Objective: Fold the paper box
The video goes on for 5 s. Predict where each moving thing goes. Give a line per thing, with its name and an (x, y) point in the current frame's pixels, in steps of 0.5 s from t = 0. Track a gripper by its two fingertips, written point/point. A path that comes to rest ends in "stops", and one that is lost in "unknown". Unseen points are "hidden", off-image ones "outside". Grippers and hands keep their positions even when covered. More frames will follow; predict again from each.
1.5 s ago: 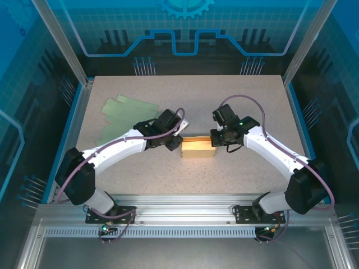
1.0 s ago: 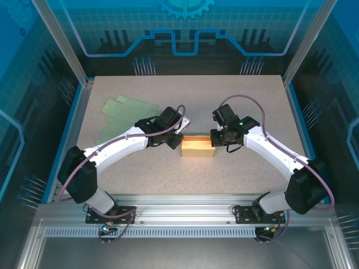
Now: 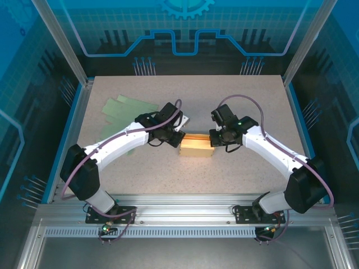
robot's left gripper: (180, 136)/(180, 137) (181, 138)/(181, 138) (180, 141)/(180, 141) (180, 143)/(180, 143) (181, 142)/(181, 142) (180, 141)/(181, 141) (181, 141)/(181, 141) (179, 141)/(181, 142) (175, 137)/(183, 139) (180, 130)/(189, 132) (182, 133)/(186, 134)
robot's right gripper: (215, 138)/(215, 138) (210, 140)/(215, 139) (209, 141)/(213, 140) (209, 141)/(213, 141) (202, 140)/(217, 139) (204, 132)/(223, 134) (207, 135)/(220, 137) (209, 137)/(218, 139) (209, 137)/(218, 139) (209, 137)/(218, 139) (212, 141)/(221, 143)

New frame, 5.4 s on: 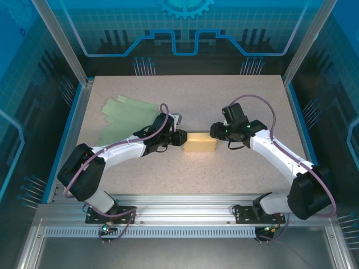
yellow paper box: (200, 142) (200, 142) (200, 142) (200, 142) (202, 139) (209, 132) (216, 125) (220, 120) (220, 118) stops
robot's left gripper: (182, 133)/(186, 134) (182, 133)/(187, 134) (182, 126)/(192, 133) (194, 122)/(198, 138) (195, 129)/(196, 142) (195, 133)/(195, 140) (202, 123)/(203, 131) (216, 111)/(217, 120) (216, 113)/(216, 130) (196, 100)/(210, 119) (124, 117)/(144, 114)
robot's right gripper: (214, 130)/(223, 132) (212, 133)/(218, 135) (211, 132)/(218, 134) (212, 132)/(218, 134) (212, 132)/(218, 134) (212, 133)/(219, 135) (225, 127)/(245, 133) (251, 130)/(271, 138) (254, 132)/(275, 141) (252, 131)/(273, 140) (227, 127)/(245, 133)

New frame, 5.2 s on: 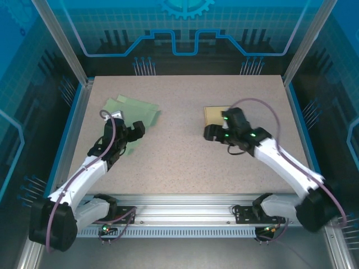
green paper box blank: (128, 122) (128, 122) (127, 122) (130, 127) (156, 138) (177, 144) (182, 143) (183, 142) (183, 144) (185, 147) (190, 147)
robot's left gripper: (120, 127)/(139, 122) (118, 137)/(136, 131) (120, 138)/(138, 132) (121, 138)/(139, 132) (125, 129)/(143, 126) (142, 114)/(158, 119) (156, 103)/(166, 118) (163, 106)/(166, 114) (165, 112)/(166, 115) (175, 126)/(175, 126) (179, 122)/(179, 123)
robot's right gripper: (207, 130)/(222, 133) (164, 121)/(173, 122) (152, 121)/(157, 122) (154, 118)/(154, 118) (182, 124)/(182, 124) (203, 129)/(204, 129) (209, 130)/(209, 130) (210, 130)/(210, 130) (210, 130)/(213, 128) (214, 129)/(233, 126) (235, 122)/(249, 130)

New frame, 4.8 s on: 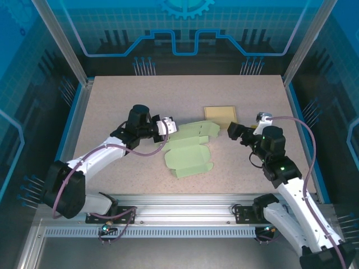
green paper box blank: (188, 146) (194, 147) (198, 147) (199, 146) (200, 146) (202, 146) (204, 150) (205, 147) (205, 144) (208, 141) (209, 142)
robot's left gripper: (176, 124)/(176, 124) (183, 125)/(183, 125) (187, 127)/(187, 128) (187, 125)/(187, 125) (187, 126)/(187, 126) (190, 127)/(190, 127) (190, 127)/(190, 128) (190, 127)/(190, 127) (193, 124)/(193, 125) stops
robot's right gripper: (234, 120)/(251, 125) (226, 116)/(242, 125) (209, 109)/(225, 114) (205, 116)/(218, 122) (205, 121)/(218, 126) (206, 110)/(221, 113) (205, 120)/(219, 124) (208, 124)/(221, 129) (220, 116)/(230, 123) (214, 117)/(221, 125) (216, 115)/(223, 123)

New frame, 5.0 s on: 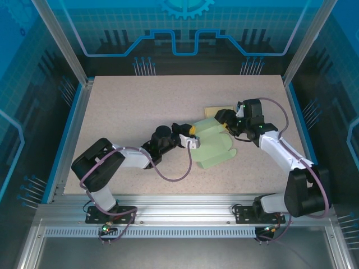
green paper box blank: (209, 142) (208, 146) (210, 147) (210, 148) (209, 148) (207, 150) (207, 150) (206, 150) (206, 150) stops
robot's left gripper: (195, 125)/(195, 125) (195, 128)/(195, 128) (199, 122)/(200, 132) (203, 126)/(203, 126) (203, 126)/(203, 126) (200, 130)/(200, 130) stops
robot's right gripper: (216, 115)/(223, 123) (217, 119)/(218, 121) (218, 121)/(218, 122) (219, 122)/(220, 124) (225, 122)/(233, 130) (224, 118)/(236, 126) (217, 117)/(229, 124) (212, 120)/(224, 126) (211, 122)/(223, 129) (208, 128)/(220, 136) (224, 121)/(235, 129)

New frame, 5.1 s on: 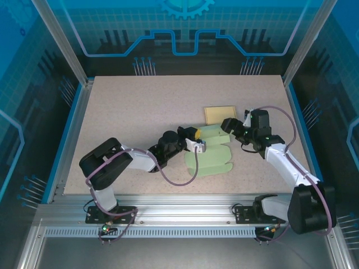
green paper box blank: (208, 149) (208, 150) (208, 146) (208, 144) (207, 144) (203, 144) (200, 144) stops
robot's left gripper: (200, 128)/(200, 128) (200, 130)/(200, 131) (200, 127)/(200, 127) (199, 125)/(199, 126) (199, 124)/(199, 125) (198, 125)/(198, 125) (190, 122)/(190, 122) (190, 126)/(190, 127) stops
robot's right gripper: (224, 122)/(234, 131) (223, 116)/(231, 124) (224, 121)/(226, 124) (227, 126)/(231, 130) (224, 125)/(229, 129) (218, 125)/(224, 129) (223, 138)/(232, 142) (222, 144)/(230, 147) (218, 141)/(226, 143) (213, 138)/(221, 140) (211, 136)/(218, 138)

